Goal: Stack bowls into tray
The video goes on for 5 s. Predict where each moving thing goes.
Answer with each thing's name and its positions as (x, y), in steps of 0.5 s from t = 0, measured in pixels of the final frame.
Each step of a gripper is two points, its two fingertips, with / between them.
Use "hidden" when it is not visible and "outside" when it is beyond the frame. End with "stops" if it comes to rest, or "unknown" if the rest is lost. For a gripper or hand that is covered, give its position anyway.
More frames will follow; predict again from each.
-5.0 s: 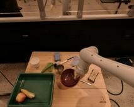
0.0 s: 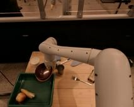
dark red bowl: (44, 72) (44, 71) (43, 71) (38, 75) (35, 79) (35, 81) (37, 82) (42, 83) stops
robot's right gripper: (51, 72)/(50, 73) (52, 72)/(49, 72) (51, 72)/(50, 72) (46, 75)/(44, 76) (43, 79)/(42, 79) (45, 80)/(39, 83) (49, 78)/(35, 83) (48, 78)/(34, 84) (48, 76)/(34, 81) (48, 74)/(33, 79) (47, 73)/(32, 78)

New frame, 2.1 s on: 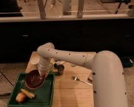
dark red bowl: (35, 80) (35, 81) (38, 82) (42, 83) stops
robot's right gripper: (43, 79)/(42, 80) (46, 80)/(38, 83) (49, 78)/(35, 83) (48, 78)/(34, 84) (48, 75)/(34, 81) (48, 73)/(33, 78) stops

